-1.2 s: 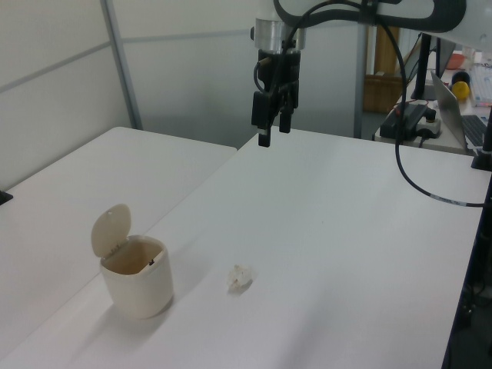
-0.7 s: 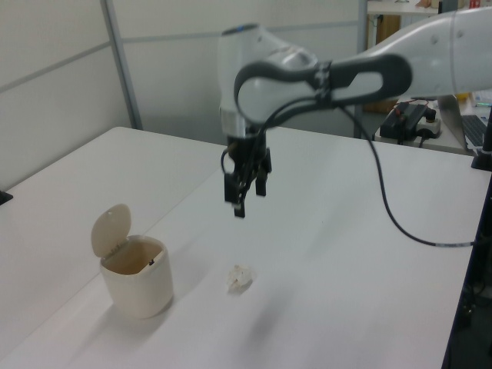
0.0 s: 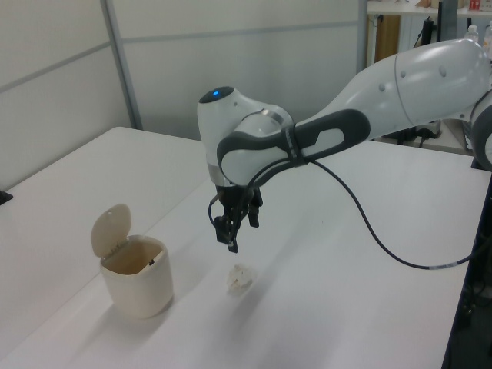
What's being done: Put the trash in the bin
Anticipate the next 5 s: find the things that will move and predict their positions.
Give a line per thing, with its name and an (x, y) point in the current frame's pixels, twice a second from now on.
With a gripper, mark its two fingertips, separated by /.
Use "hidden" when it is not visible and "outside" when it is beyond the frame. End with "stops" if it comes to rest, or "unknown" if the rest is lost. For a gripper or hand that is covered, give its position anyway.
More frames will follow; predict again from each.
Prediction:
crumpled white paper: (240, 278) (240, 278) (235, 269) (220, 238) (180, 227) (151, 234) (148, 241) hidden hidden hidden hidden
gripper: (253, 228)/(234, 251) (254, 259)/(235, 286) (253, 271)/(238, 294) (225, 245)/(218, 252) (182, 214)/(180, 215) (145, 249)/(144, 249) (152, 240)/(133, 247) (159, 229)/(122, 243) (193, 228)/(162, 250) (245, 182)/(223, 208) (275, 152)/(256, 174)

